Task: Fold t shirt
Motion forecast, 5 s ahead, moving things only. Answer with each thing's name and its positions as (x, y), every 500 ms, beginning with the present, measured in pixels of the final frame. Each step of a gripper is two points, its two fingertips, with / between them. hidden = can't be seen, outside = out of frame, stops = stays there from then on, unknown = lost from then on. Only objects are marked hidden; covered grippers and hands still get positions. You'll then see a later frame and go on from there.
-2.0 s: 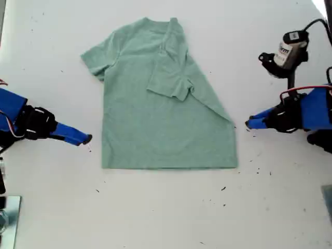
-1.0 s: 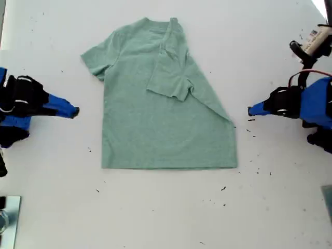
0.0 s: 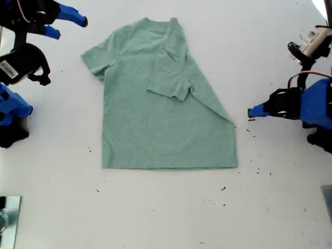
green t-shirt: (159, 102) (159, 102) (157, 102) (157, 101) (161, 101) (165, 105) stops
robot's left gripper: (73, 33)/(56, 39) (87, 52)/(71, 56) (98, 64)/(87, 65) (103, 41)/(103, 42) (128, 39)/(128, 39) (174, 69)/(173, 69) (151, 51)/(143, 51) (97, 79)/(97, 79) (92, 114)/(92, 114) stops
robot's right gripper: (254, 113)/(252, 113) (254, 113)/(252, 113) (254, 115)/(252, 114) (254, 115)/(252, 114) (254, 115)/(252, 114) (254, 116)/(252, 115) (254, 116)/(252, 116) (254, 116)/(252, 116) (263, 110)/(261, 110) (247, 97)/(240, 100) (246, 130)/(228, 136)

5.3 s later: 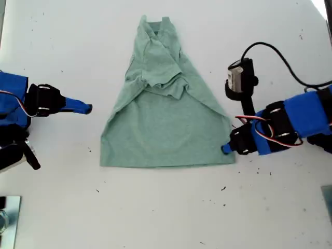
green t-shirt: (165, 107) (175, 110) (183, 112) (175, 110) (175, 110) (175, 110) (175, 110) (175, 110) (175, 110) (175, 110) (169, 110)
robot's left gripper: (92, 114)/(92, 114) (92, 114)/(92, 114) (92, 114)/(92, 114) (92, 114)/(92, 114) (92, 114)/(92, 114) (92, 114)/(92, 114) (88, 125)/(88, 125) (106, 131)/(105, 131) (119, 141)/(100, 138) (124, 153)/(108, 150) (127, 157)/(126, 157)
robot's right gripper: (237, 142)/(227, 146) (250, 140)/(250, 140) (247, 134)/(247, 135) (202, 153)/(201, 153) (219, 144)/(200, 155) (259, 121)/(257, 122) (261, 115)/(259, 116) stops

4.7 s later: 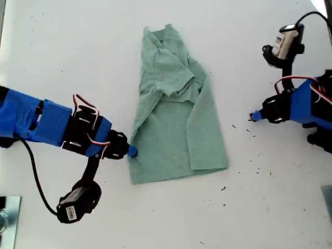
green t-shirt: (175, 110) (166, 110) (160, 110) (169, 108) (170, 108) (171, 108) (171, 108) (171, 108) (171, 108) (170, 108) (169, 116)
robot's left gripper: (126, 155)/(113, 152) (121, 151)/(121, 151) (139, 139)/(139, 139) (185, 158)/(181, 157) (184, 150)/(173, 147) (103, 123)/(101, 124) (86, 133)/(86, 133) (123, 150)/(123, 150) (149, 160)/(133, 153) (156, 163)/(148, 159) (156, 178)/(155, 178)
robot's right gripper: (260, 116)/(259, 116) (260, 115)/(258, 116) (259, 115)/(258, 116) (259, 115)/(257, 116) (259, 115)/(257, 116) (259, 115)/(257, 116) (259, 116)/(258, 116) (221, 130)/(220, 131) (211, 150)/(190, 164) (199, 158)/(182, 167) (196, 169)/(195, 170)

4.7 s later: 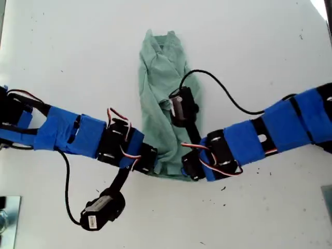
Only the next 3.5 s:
green t-shirt: (170, 107) (169, 123) (167, 131) (159, 96) stops
robot's left gripper: (158, 168)/(157, 167) (157, 195)/(157, 194) (163, 182)/(163, 182) (161, 91)/(150, 88) (126, 50)/(111, 52) (100, 91)/(99, 91) (90, 127)/(87, 128) (90, 128)/(87, 127)
robot's right gripper: (196, 164)/(190, 167) (196, 181)/(195, 182) (185, 157)/(183, 158) (177, 91)/(165, 97) (242, 43)/(223, 39) (259, 89)/(248, 88) (255, 102)/(249, 102) (254, 104)/(249, 106)

